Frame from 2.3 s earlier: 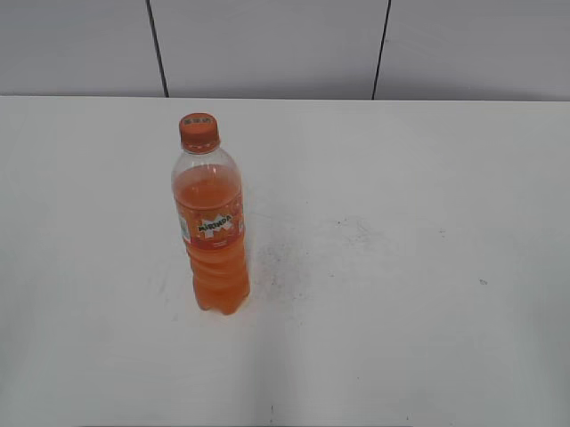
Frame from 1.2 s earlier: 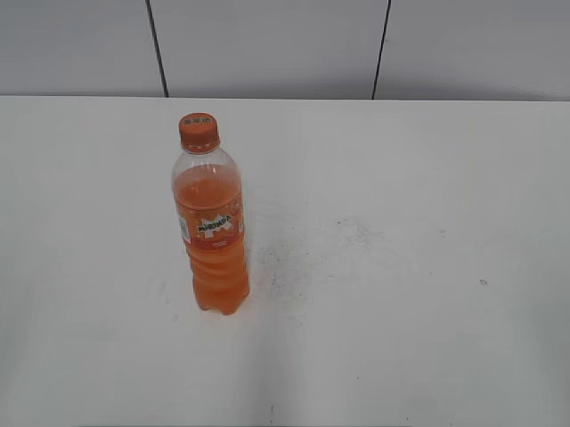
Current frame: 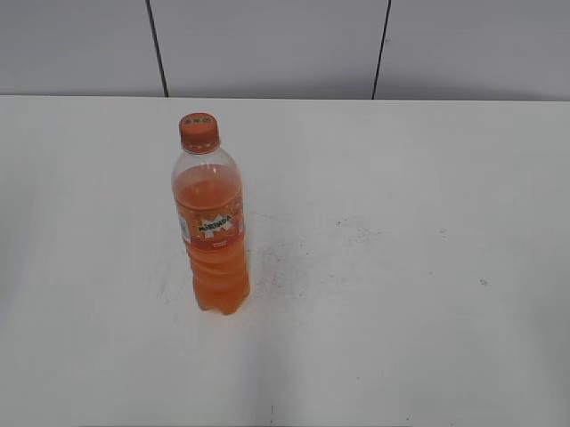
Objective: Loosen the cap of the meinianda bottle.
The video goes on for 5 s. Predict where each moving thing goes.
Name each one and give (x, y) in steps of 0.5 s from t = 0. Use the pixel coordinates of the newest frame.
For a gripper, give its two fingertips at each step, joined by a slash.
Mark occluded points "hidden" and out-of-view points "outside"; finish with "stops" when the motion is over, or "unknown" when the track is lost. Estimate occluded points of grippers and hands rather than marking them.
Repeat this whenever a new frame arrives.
orange Mirinda soda bottle: (211, 220) (211, 220) (211, 220) (211, 220) (211, 220) (211, 220) (211, 219) (214, 218) (239, 210) (299, 203) (325, 208)
orange bottle cap: (199, 130) (199, 130) (199, 130) (199, 130) (199, 130) (199, 130) (198, 129) (201, 128) (230, 124) (299, 120) (331, 122)
robot's left gripper: outside outside outside (27, 168)/(47, 184) (131, 214)/(138, 246) (195, 224)/(198, 260) (220, 235)/(225, 270) (222, 236)/(225, 262) (224, 223)/(231, 248) (312, 214)/(322, 243) (372, 230)/(385, 259)

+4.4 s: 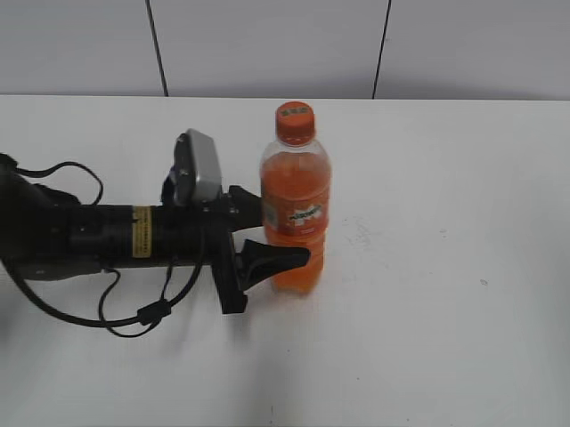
orange Mirinda soda bottle: (296, 203) (322, 207) (348, 212) (370, 215) (370, 215) (369, 217) (369, 218) (371, 221) stops
orange bottle cap: (295, 120) (327, 121) (359, 123) (385, 124) (386, 125) (384, 128) (386, 132) (389, 135) stops
robot's left gripper: (299, 218)/(309, 246) (373, 225)/(386, 254) (368, 235)/(382, 260) (368, 234)/(382, 259) (368, 234)/(382, 259) (368, 236)/(382, 261) (370, 240)/(382, 267) (371, 243)/(383, 271) stops
robot's right gripper: outside outside outside (393, 84)/(432, 72) (366, 127)/(402, 115) (369, 132)/(388, 121) (384, 142)/(377, 118) (387, 110)/(406, 66) (373, 97)/(421, 92) (368, 154)/(407, 148) (368, 135)/(396, 130)

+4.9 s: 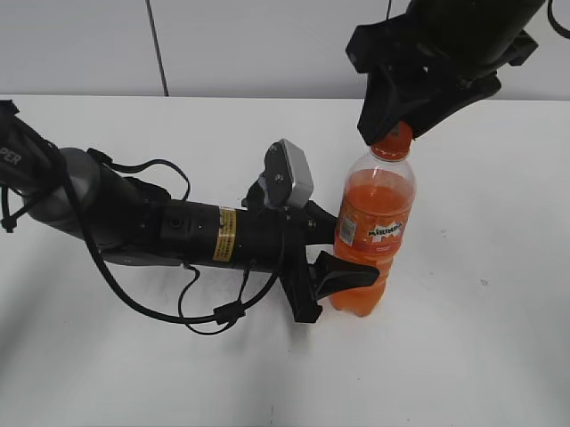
robot's right gripper: (363, 135)/(398, 130) (372, 137)/(393, 128) (398, 138)/(399, 115) (385, 141)/(389, 107) (383, 96)/(429, 79) (362, 123)/(412, 120) (371, 135)/(397, 133) (377, 146)/(387, 128) (386, 147)/(386, 123) (379, 131)/(402, 91) (380, 101)/(435, 97)

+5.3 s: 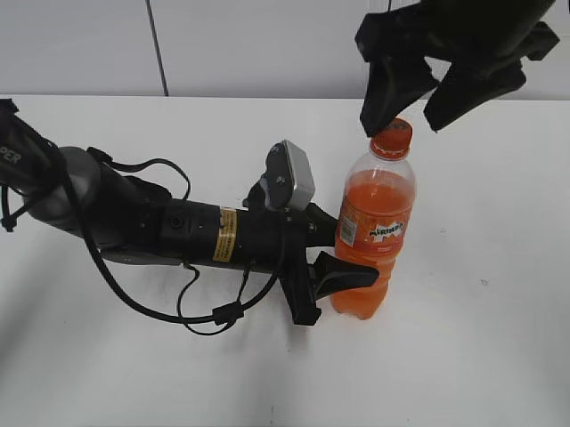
robot's right gripper: (368, 126)/(420, 122) (374, 134)/(401, 132) (376, 146)/(379, 124) (384, 150)/(380, 119) (392, 101)/(420, 62) (368, 117)/(417, 114) (370, 138)/(396, 135) (385, 148)/(383, 125) (389, 158)/(386, 110) (388, 89)/(437, 76) (359, 142)/(405, 136)

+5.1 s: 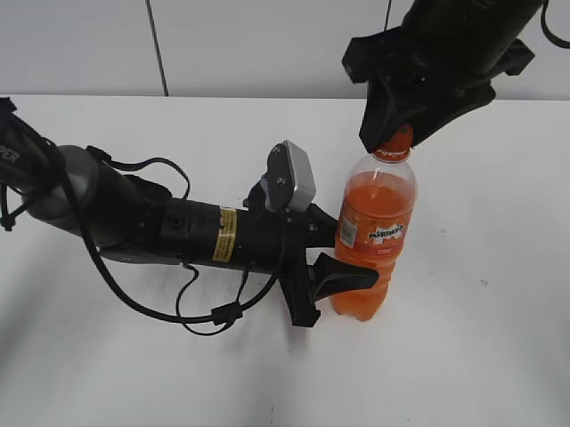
orange bottle cap: (392, 137) (392, 137) (392, 137) (393, 139) (393, 139) (393, 137) (410, 111) (479, 91) (526, 144) (466, 207) (452, 218)
robot's right gripper: (365, 143)/(398, 139) (374, 150)/(385, 132) (380, 157)/(377, 127) (383, 109)/(424, 88) (369, 134)/(410, 127) (377, 137)/(396, 126) (388, 134)/(389, 111) (474, 75)/(492, 60) (493, 161)/(514, 157) (453, 211)/(471, 208) (440, 217)/(483, 212)

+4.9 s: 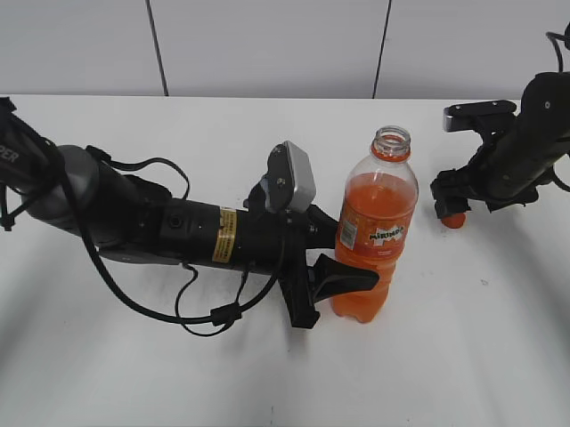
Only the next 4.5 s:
robot's left gripper: (374, 248)/(383, 275) (362, 240)/(376, 284) (263, 219)/(263, 257) (56, 46)/(92, 61) outside/(17, 78) outside outside stops
robot's right gripper: (440, 217)/(483, 211) (442, 222)/(484, 217) (455, 176)/(500, 170) (531, 61)/outside (548, 49)/outside outside outside outside stops

